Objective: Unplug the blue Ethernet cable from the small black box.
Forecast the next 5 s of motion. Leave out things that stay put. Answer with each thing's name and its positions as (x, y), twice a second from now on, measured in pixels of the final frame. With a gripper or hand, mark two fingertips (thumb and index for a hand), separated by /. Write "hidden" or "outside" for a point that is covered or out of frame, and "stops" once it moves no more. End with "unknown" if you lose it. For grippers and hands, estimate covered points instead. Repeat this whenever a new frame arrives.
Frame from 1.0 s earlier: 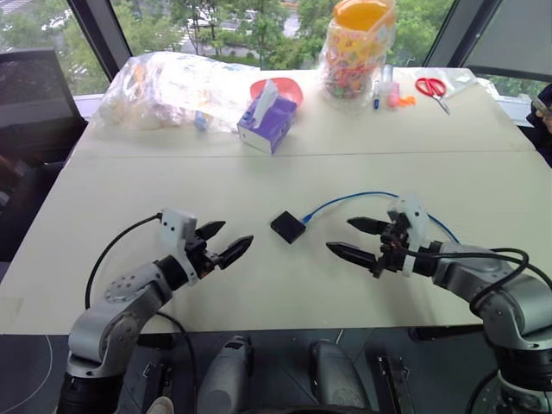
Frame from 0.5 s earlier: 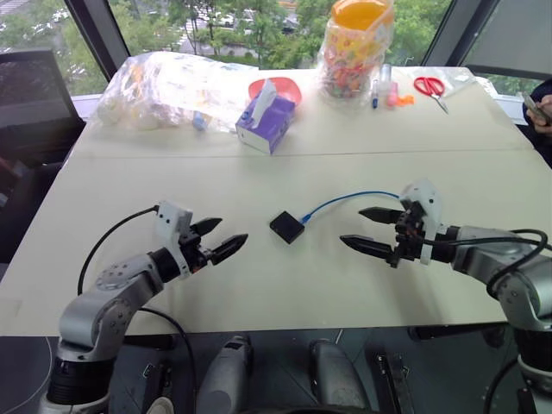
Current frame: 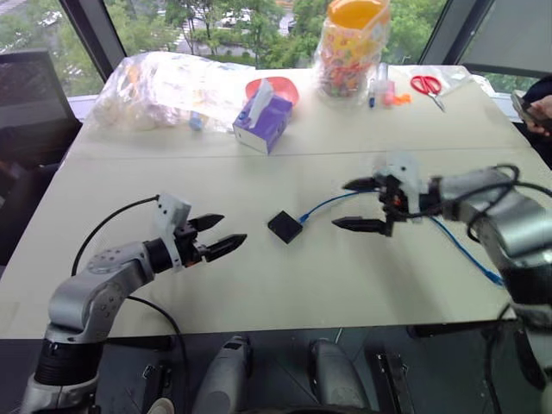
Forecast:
small black box: (286, 227) (286, 227) (275, 225) (263, 210) (262, 169) (258, 166) (250, 175) (250, 183) (243, 203) stops
blue Ethernet cable: (409, 202) (409, 202) (400, 201) (391, 199) (392, 198) (388, 200) (382, 204) (382, 207) (381, 214) (384, 216) (385, 217)
left gripper: (224, 216)/(248, 235) (223, 216)/(246, 235) (219, 216)/(242, 237) (214, 204)/(237, 223) (228, 175)/(249, 189) (240, 173)/(258, 183) (251, 173)/(267, 184) (252, 179)/(260, 185) (244, 199)/(251, 204) stops
right gripper: (342, 187)/(331, 222) (304, 198)/(310, 225) (295, 206)/(303, 223) (287, 200)/(290, 205) (289, 166)/(290, 171) (287, 160)/(286, 166) (280, 166)/(280, 173) (279, 174)/(280, 180) (289, 179)/(285, 218) (280, 198)/(279, 216) (270, 201)/(267, 223)
human hand: (531, 104)/(524, 117) (530, 109)/(522, 116) (514, 106)/(510, 116) (507, 105)/(504, 114) (513, 107)/(512, 117) (515, 109)/(513, 117) (517, 109)/(515, 118) (517, 109)/(515, 118) (519, 109)/(518, 121) (525, 109)/(520, 119) (527, 112)/(526, 124)

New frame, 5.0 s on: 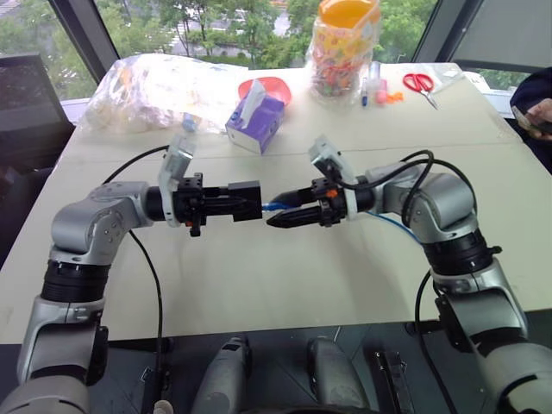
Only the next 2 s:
small black box: (245, 201) (244, 204) (242, 209) (249, 207) (272, 194)
blue Ethernet cable: (385, 217) (391, 217) (398, 217) (412, 206) (419, 194)
left gripper: (246, 198)/(254, 204) (245, 202)/(253, 208) (244, 205)/(251, 211) (251, 204)/(258, 210) (273, 192)/(281, 198)
right gripper: (270, 201)/(267, 223) (275, 201)/(273, 216) (285, 200)/(285, 209) (307, 186)/(307, 191) (323, 163)/(322, 166)

